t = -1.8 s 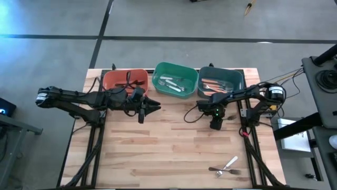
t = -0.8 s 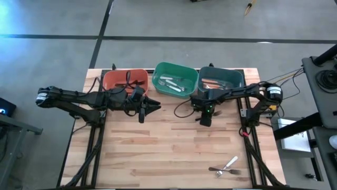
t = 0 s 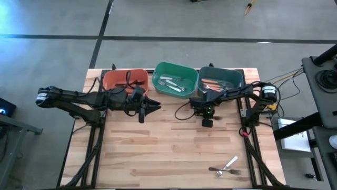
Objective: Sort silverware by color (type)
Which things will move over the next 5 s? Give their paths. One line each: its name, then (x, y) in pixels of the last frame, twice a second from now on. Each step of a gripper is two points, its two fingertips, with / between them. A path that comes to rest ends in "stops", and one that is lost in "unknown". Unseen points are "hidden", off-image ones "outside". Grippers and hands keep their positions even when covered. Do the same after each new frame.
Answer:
dark brown fork: (209, 116) (203, 112) (182, 91) (178, 88) (172, 83) (170, 82) (170, 81) (170, 81) hidden hidden hidden
robot's left gripper: (161, 104)/(161, 107) (160, 105)/(161, 108) (170, 111)/(171, 114) (168, 98)/(170, 102) (164, 84)/(168, 88) (168, 84)/(172, 88) (169, 78)/(172, 81) (170, 78)/(170, 78) (140, 74)/(140, 74) (119, 81)/(119, 81) (118, 82)/(119, 83)
robot's right gripper: (208, 119)/(208, 118) (201, 112)/(201, 112) (182, 92)/(182, 92) (178, 86)/(178, 86) (170, 83)/(171, 83) (170, 78)/(170, 78) (170, 80)/(170, 79) (171, 79)/(171, 78) (182, 79)/(184, 74) (186, 74)/(188, 70) (189, 74)/(191, 70)

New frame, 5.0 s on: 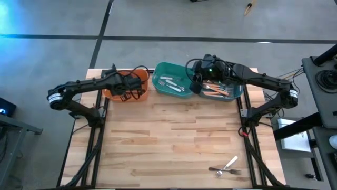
robot's left gripper: (118, 82)/(119, 83) (122, 89)/(124, 93) (147, 99)/(147, 103) (150, 102)/(150, 106) (154, 109)/(154, 114) (156, 114)/(155, 119) stops
robot's right gripper: (189, 74)/(191, 70) (208, 94)/(210, 90) (223, 128)/(224, 124) (217, 162)/(216, 158) (223, 177)/(222, 172) (219, 184)/(218, 179) (219, 178)/(218, 173) (224, 177)/(222, 172) (224, 175)/(223, 171) (221, 171)/(221, 170) (220, 175)/(220, 175)

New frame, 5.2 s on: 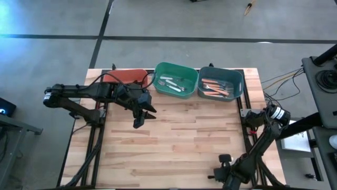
dark brown fork: (224, 177) (216, 172) (206, 155) (207, 153) (207, 154) (207, 154) (204, 147) (190, 122) (173, 94) (166, 81) (163, 77)
robot's left gripper: (156, 113)/(156, 118) (156, 113)/(156, 118) (155, 113)/(155, 118) (154, 114)/(154, 118) (153, 114)/(153, 119) (153, 114)/(153, 119) (153, 114)/(152, 119) (146, 114)/(146, 119) (155, 92)/(157, 96) (155, 75)/(158, 78) (152, 66)/(156, 69)
robot's right gripper: (223, 177)/(222, 177) (214, 172)/(214, 172) (204, 155)/(204, 155) (206, 152)/(206, 152) (205, 154)/(205, 152) (206, 154)/(206, 151) (206, 151)/(206, 150) (187, 122)/(187, 122) (173, 92)/(173, 92) (164, 79)/(164, 79) (162, 73)/(162, 73)

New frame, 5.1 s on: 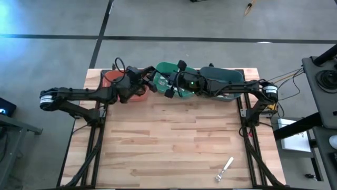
dark brown fork: (163, 76) (163, 75) (146, 81) (131, 88) (126, 91) (124, 92) (123, 92) (123, 92) hidden hidden hidden
robot's left gripper: (152, 66)/(156, 68) (158, 67)/(158, 67) (150, 63)/(150, 63) (125, 75)/(125, 75) (127, 83)/(128, 83) (140, 79)/(143, 83) (147, 86)/(149, 90) (154, 90)/(155, 94) (156, 95)/(157, 99) stops
robot's right gripper: (162, 73)/(162, 73) (161, 74)/(161, 73) (171, 76)/(172, 72) (203, 97)/(205, 94) (208, 114)/(209, 111) (218, 142)/(218, 138) (224, 164)/(223, 161) (230, 164)/(227, 160) (228, 164)/(224, 161) (234, 174)/(230, 171) (225, 170)/(225, 169)

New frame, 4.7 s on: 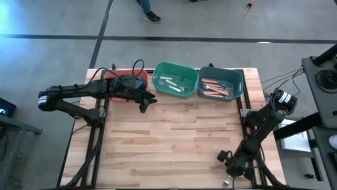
white-handled fork: (230, 175) (225, 168) (221, 160) (218, 155) (218, 155) (217, 154) (215, 154) (193, 124) (185, 116) (181, 114) (177, 111)
robot's left gripper: (156, 97)/(157, 100) (155, 96)/(157, 99) (147, 91)/(148, 94) (137, 91)/(138, 95) stops
robot's right gripper: (230, 172)/(227, 169) (225, 171)/(224, 170) (212, 154)/(212, 153) (211, 156)/(211, 156) (213, 161)/(212, 157) (214, 156)/(213, 153) (212, 155)/(212, 154) (195, 129)/(195, 129) (187, 114)/(187, 114) (179, 111)/(180, 108) (172, 104)/(175, 100)

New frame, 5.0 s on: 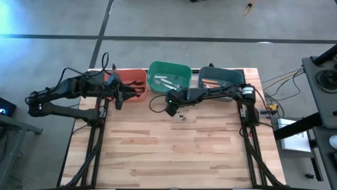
white-handled fork: (177, 111) (177, 111) (177, 111) (177, 112) (180, 116) (182, 119) (180, 120) (179, 121) (178, 121) (177, 121) (176, 110)
robot's right gripper: (172, 104)/(175, 100) (169, 106)/(172, 103) (171, 108)/(174, 106) (172, 108)/(176, 105) (178, 111)/(179, 110) (179, 117)/(180, 116) (174, 108)/(174, 108) (171, 115)/(172, 113) (168, 116)/(170, 114) (168, 118)/(169, 117) (168, 117)/(168, 117)

